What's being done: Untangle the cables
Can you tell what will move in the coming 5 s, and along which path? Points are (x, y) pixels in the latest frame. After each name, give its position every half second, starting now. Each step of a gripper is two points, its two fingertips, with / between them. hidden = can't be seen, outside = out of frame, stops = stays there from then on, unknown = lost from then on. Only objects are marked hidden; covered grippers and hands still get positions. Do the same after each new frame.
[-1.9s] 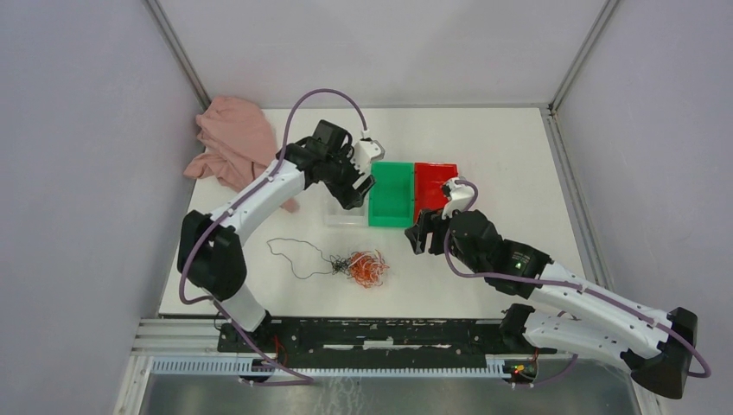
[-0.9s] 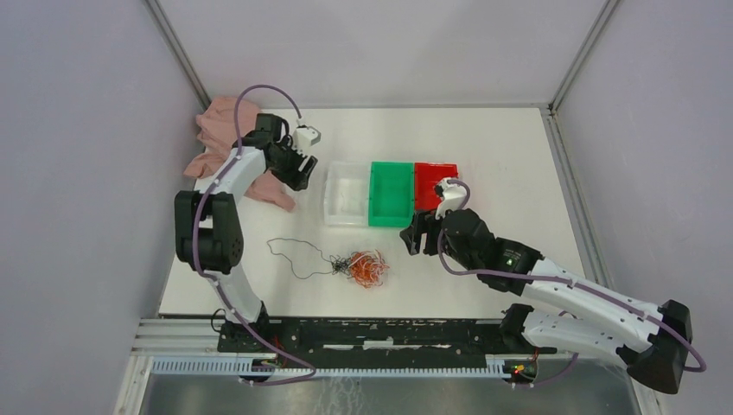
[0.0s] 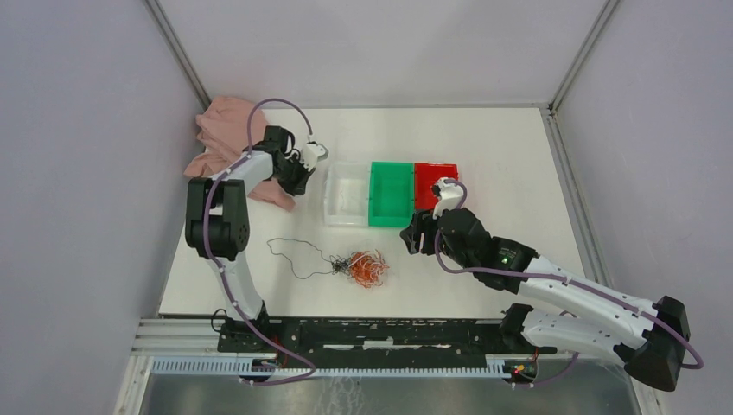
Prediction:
orange cable: (366, 268) (366, 268) (366, 268) (366, 268) (366, 268) (366, 268) (366, 268) (366, 267) (365, 263) (364, 259) (366, 248)
black cable: (318, 261) (318, 261) (318, 261) (318, 261) (318, 261) (318, 261) (318, 261) (320, 265) (324, 275) (327, 285) (339, 275)
white cable: (364, 266) (364, 266) (364, 266) (364, 266) (364, 266) (364, 266) (364, 266) (364, 265) (364, 260) (363, 256) (364, 247)
robot's left gripper: (304, 192)/(304, 192) (323, 166)/(323, 166) (350, 181)/(350, 181) (349, 186)/(350, 187) (343, 176)/(357, 190) (344, 183)/(357, 202) (334, 231)/(341, 251) (331, 221)/(342, 246) (323, 203)/(341, 227) (340, 222)/(349, 244) (344, 236)/(346, 245)
robot's right gripper: (402, 232)/(421, 228) (403, 233)/(421, 229) (408, 230)/(425, 227) (409, 230)/(426, 227) (409, 229)/(427, 226) (403, 233)/(423, 229) (382, 252)/(397, 248) (369, 247)/(381, 242) (369, 239)/(369, 239) (359, 229)/(359, 229) (354, 231)/(354, 231)

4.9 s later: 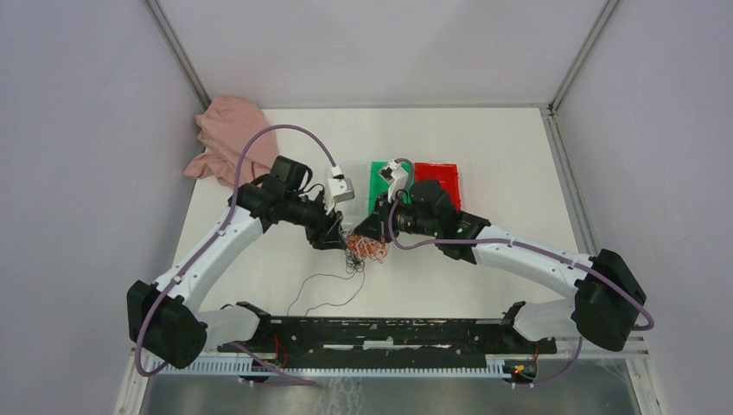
orange cable: (366, 246) (365, 250) (352, 241) (351, 253) (345, 253) (349, 251) (355, 223) (352, 231) (346, 248) (338, 238) (330, 232)
black cable: (340, 274) (334, 277) (334, 271) (327, 283) (319, 279) (321, 274) (329, 240) (325, 246) (319, 262) (334, 233) (331, 216)
white cable: (364, 246) (363, 249) (350, 240) (348, 249) (344, 251) (346, 247) (349, 219) (346, 225) (342, 237) (339, 227) (334, 221)
robot's left gripper: (343, 233)/(347, 247) (347, 232)/(347, 232) (341, 219)/(341, 219) (335, 220)/(335, 220) (337, 213)/(337, 213) (344, 197)/(344, 197) (346, 165)/(346, 165) (345, 181)/(345, 181) (345, 185)/(345, 185) (346, 187)/(346, 187) (348, 180)/(348, 180)
robot's right gripper: (355, 231)/(355, 231) (354, 232)/(354, 232) (354, 230)/(362, 226) (350, 217)/(362, 212) (333, 227)/(345, 221) (336, 229)/(346, 224) (361, 244)/(370, 241) (372, 223)/(386, 217) (359, 235)/(372, 227) (344, 239)/(357, 232) (341, 228)/(345, 226)

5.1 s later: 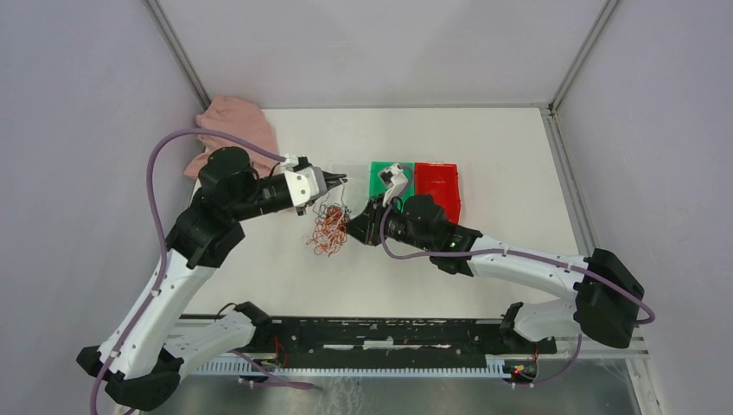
orange cable: (329, 232) (346, 240) (363, 254) (322, 249) (344, 258) (359, 254) (332, 265) (355, 264) (335, 273) (338, 275) (353, 266)
black cable: (329, 214) (340, 222) (345, 233) (317, 229) (333, 231) (340, 231) (325, 239) (337, 233) (306, 256) (305, 266) (314, 262)
white cable: (332, 220) (342, 225) (349, 233) (318, 232) (334, 232) (346, 229) (331, 241) (346, 236) (333, 239) (335, 227) (338, 211)
robot's left gripper: (348, 179)/(348, 179) (320, 163)/(320, 163) (290, 160)/(290, 160) (312, 172)/(312, 172) (321, 175)/(321, 175) (329, 182)/(329, 182) (331, 181)/(331, 181) (332, 178)/(332, 178) (340, 162)/(340, 162) (334, 134)/(334, 134) (313, 94)/(313, 94)
robot's right gripper: (342, 226)/(344, 225) (363, 242)/(363, 242) (381, 259)/(388, 257) (379, 237)/(399, 229) (337, 247)/(348, 238) (323, 234)/(332, 227) (333, 235)/(344, 223) (321, 235)/(327, 228) (314, 244)/(317, 240) (318, 238)/(321, 235) (328, 237)/(334, 232)

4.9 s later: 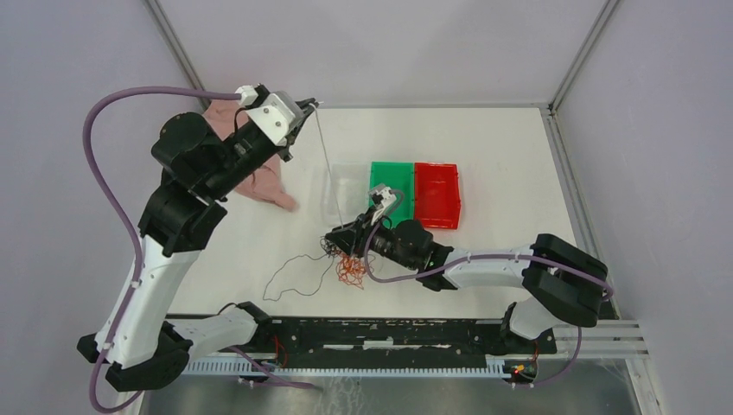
orange cable: (352, 266) (368, 266) (380, 269) (368, 231) (317, 244) (286, 265) (319, 264) (341, 264) stops
black cable: (312, 263) (333, 259) (342, 267) (342, 244) (320, 254) (309, 270) (338, 270) (357, 270) stops
white cable: (337, 212) (344, 206) (342, 203) (319, 168) (297, 186) (298, 215) (335, 224) (359, 236) (359, 251) stops
robot's left gripper: (314, 98)/(314, 98) (301, 82)/(301, 82) (286, 96)/(286, 96) (244, 12)/(244, 12) (250, 67)/(250, 67) (293, 108)/(293, 108) (314, 141)/(314, 141) (340, 193)/(340, 193) (326, 242)/(324, 270) (317, 270)/(308, 286) (327, 268)/(318, 279)
robot's right gripper: (327, 237)/(332, 233) (345, 248)/(358, 240) (359, 256)/(371, 247) (364, 264)/(379, 255) (374, 270)/(391, 259) (356, 254)/(372, 242) (359, 254)/(374, 243) (361, 251)/(375, 240) (380, 252)/(394, 245) stops

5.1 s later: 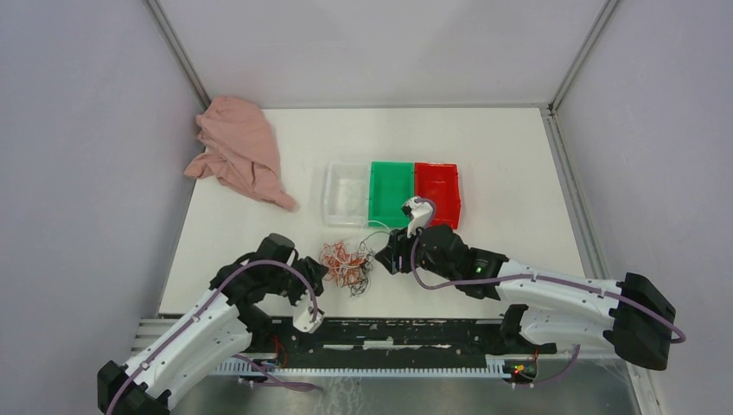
orange cable: (342, 264) (342, 263) (329, 273) (339, 265) (336, 263) (335, 261) (323, 259) (329, 255) (347, 259) (351, 262) (360, 276)
black cable: (359, 269) (359, 269) (350, 275) (355, 258) (358, 260) (360, 255) (343, 260) (327, 257) (331, 244) (329, 248) (334, 281)
white cable: (359, 255) (357, 253) (340, 260) (346, 248) (345, 250) (344, 248) (336, 247) (336, 235) (336, 213) (322, 190) (303, 180)
robot's left gripper: (328, 271)/(321, 279) (329, 267)/(329, 267) (332, 231)/(332, 231) (333, 229)/(333, 229) (336, 225)/(336, 225) (342, 224)/(342, 224) (348, 207)/(348, 207) (336, 168)/(336, 168) (313, 112)/(313, 112) (272, 54)/(272, 54) outside
robot's right gripper: (376, 254)/(389, 248) (371, 254)/(385, 246) (360, 246)/(375, 233) (353, 244)/(368, 227) (341, 244)/(356, 227) (337, 231)/(353, 217) (323, 228)/(339, 214) (344, 246)/(361, 236) (357, 252)/(374, 243) (360, 252)/(377, 244) (366, 258)/(384, 250)

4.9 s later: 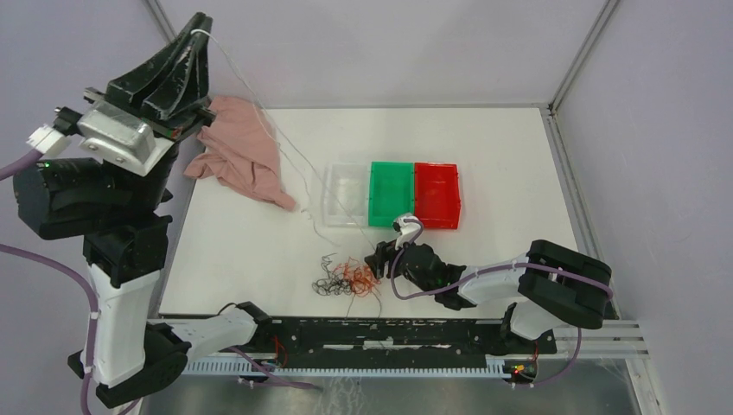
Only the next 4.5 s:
orange cable: (359, 276) (364, 274) (369, 275) (373, 276) (374, 276) (373, 276) (373, 279) (376, 280) (379, 280) (382, 280)
black cable: (332, 281) (342, 280) (344, 273) (344, 270) (344, 271) (344, 271) (344, 271) (345, 270) stops
white cable: (304, 180) (300, 180) (276, 180) (272, 172) (282, 162) (276, 171) (284, 157) (294, 146) (293, 119) (255, 91)
robot's left gripper: (208, 11)/(208, 11) outside outside outside outside outside outside outside outside outside
robot's right gripper: (365, 258)/(383, 249) (367, 258)/(386, 250) (378, 265)/(397, 257) (374, 247)/(395, 237) (336, 238)/(351, 216) (333, 250)/(343, 235) (364, 255)/(364, 255) (388, 264)/(388, 264) (405, 275)/(405, 275) (406, 273)/(406, 273)

